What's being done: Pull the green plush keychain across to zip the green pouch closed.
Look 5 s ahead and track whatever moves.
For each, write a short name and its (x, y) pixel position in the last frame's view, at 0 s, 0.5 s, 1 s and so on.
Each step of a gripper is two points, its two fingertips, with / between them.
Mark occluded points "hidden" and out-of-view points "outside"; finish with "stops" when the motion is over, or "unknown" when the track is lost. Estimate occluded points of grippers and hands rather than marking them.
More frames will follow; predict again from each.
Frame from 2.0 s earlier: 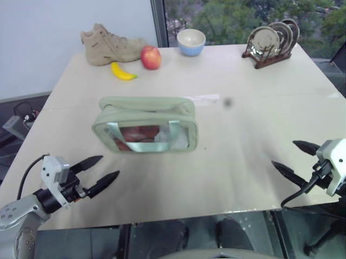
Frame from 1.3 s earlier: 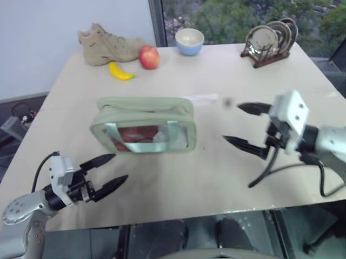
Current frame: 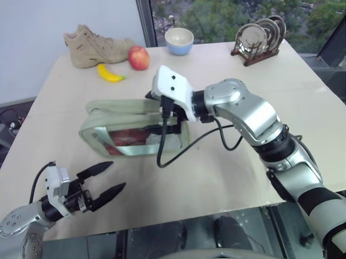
green pouch with clear window: (136, 127) (137, 127) (139, 127) (199, 107) (210, 113) stops
green plush keychain: hidden hidden hidden hidden (169, 103) (171, 102) (172, 101) (171, 100) (170, 99) (167, 97) (168, 95)
left gripper: (114, 162)/(126, 182) (114, 163)/(127, 184) (115, 162)/(128, 183) (122, 153)/(135, 173) (144, 141)/(158, 156) (151, 122)/(163, 127) (154, 110)/(165, 109) (160, 109)/(167, 109) (164, 108)/(169, 110) (167, 106)/(171, 108) (162, 91)/(164, 91)
right gripper: (145, 97)/(140, 129) (148, 106)/(145, 125) (151, 113)/(149, 122) (211, 88)/(208, 97) (222, 114)/(221, 121) (223, 111)/(221, 117) stops

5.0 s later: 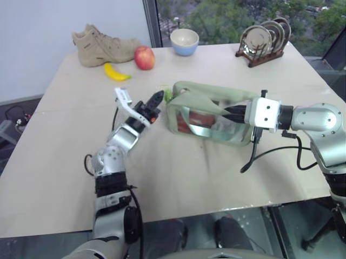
green plush keychain: (168, 95) (170, 100) (170, 100) (171, 99) (171, 98) (171, 98) (173, 89) (177, 64) (190, 67) (197, 77) (200, 81)
left gripper: (162, 91)/(164, 91) (164, 99)/(169, 99) (162, 112)/(166, 113) (163, 108)/(168, 110) (163, 102)/(167, 104) (164, 94)/(169, 97) (167, 83)/(175, 88) (176, 60)/(180, 64) (179, 73)/(183, 79) (166, 97)/(172, 107) (166, 103)/(175, 114)

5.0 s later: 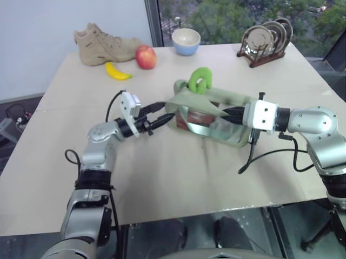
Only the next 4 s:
green plush keychain: (200, 81) (202, 78) (205, 75) (211, 71) (216, 66) (246, 76) (276, 107) (265, 129) (257, 130)
left gripper: (166, 103)/(175, 114) (173, 104)/(176, 107) (174, 104)/(176, 106) (174, 104)/(177, 106) (175, 104)/(178, 106) (173, 104)/(176, 105) (171, 105)/(175, 106) (163, 112)/(171, 119) (146, 119)/(162, 135)
right gripper: (222, 110)/(221, 117) (226, 87)/(219, 100) (230, 53)/(216, 72) (227, 53)/(218, 66) (224, 54)/(220, 61) (251, 68)/(249, 71) (279, 101)/(276, 105) (281, 123)/(271, 133) (297, 127)/(275, 145)

